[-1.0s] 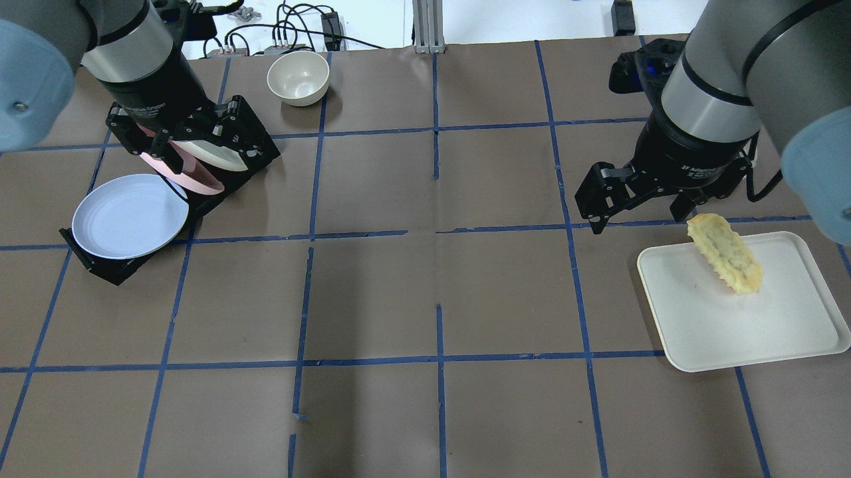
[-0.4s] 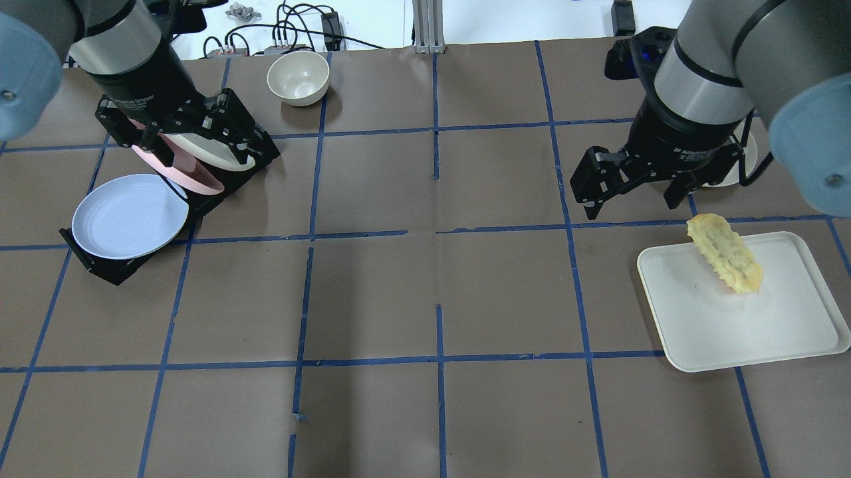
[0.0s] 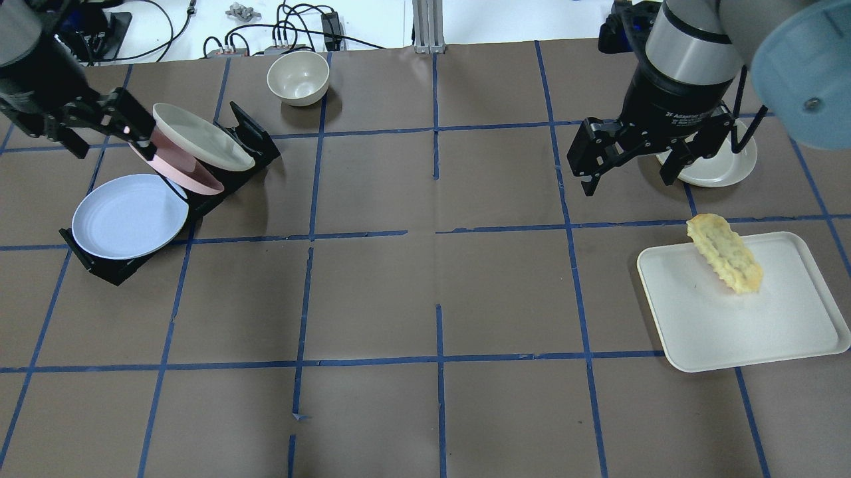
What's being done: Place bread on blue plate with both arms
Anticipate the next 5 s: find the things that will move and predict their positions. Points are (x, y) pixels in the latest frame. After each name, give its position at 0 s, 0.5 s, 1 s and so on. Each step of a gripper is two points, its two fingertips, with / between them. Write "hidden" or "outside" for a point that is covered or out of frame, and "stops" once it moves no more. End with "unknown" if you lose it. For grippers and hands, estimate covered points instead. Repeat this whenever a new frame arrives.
blue plate: (130, 215) (130, 215) (130, 215) (130, 215) (130, 216) (130, 216) (130, 216) (119, 211) (93, 212) (146, 207) (231, 200)
long yellow bread: (726, 252) (726, 252) (726, 252) (726, 252) (727, 252) (728, 252) (729, 252) (723, 250) (708, 225) (676, 225) (639, 237)
robot's left gripper: (90, 154)/(153, 156) (13, 176)/(61, 179) (25, 190)/(64, 194) (47, 203)/(83, 207) (73, 212)/(103, 212) (85, 217)/(105, 215) (92, 213)/(96, 212) (78, 200)/(81, 199) (56, 199)/(58, 199) (33, 192)/(36, 192) (142, 183)/(145, 183)
robot's right gripper: (590, 189)/(662, 180) (636, 199)/(705, 192) (679, 224)/(737, 217) (665, 241)/(716, 232) (689, 245)/(735, 233) (697, 244)/(735, 228) (701, 248)/(738, 231) (707, 242)/(719, 239) (697, 207)/(703, 206) (662, 199)/(670, 198) (602, 215)/(610, 214)

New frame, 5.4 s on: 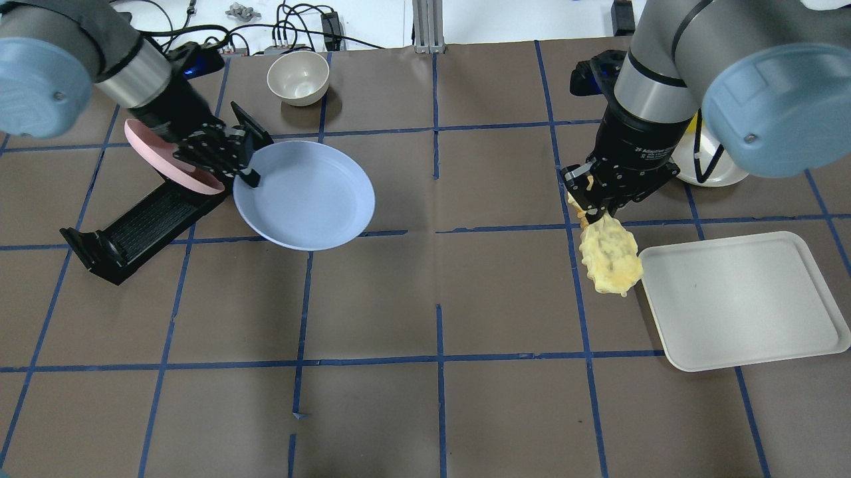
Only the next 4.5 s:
blue plate: (304, 194) (401, 207) (437, 219) (447, 232) stops
long yellow bread: (606, 247) (570, 241) (513, 238) (488, 218) (461, 211) stops
robot's left gripper: (257, 184)/(261, 183) (357, 200)/(360, 199) (391, 211)/(394, 211) (388, 214)/(402, 211) (328, 192)/(370, 184) (260, 194)/(313, 192) (208, 165)/(270, 166) (173, 155)/(240, 153) stops
robot's right gripper: (592, 222)/(600, 221) (556, 220)/(563, 219) (504, 216)/(511, 214) (480, 197)/(486, 196) (455, 193)/(461, 192) (447, 200)/(464, 197) (442, 178)/(489, 170) (509, 141)/(566, 135) (587, 167)/(654, 164) (589, 197)/(655, 194)

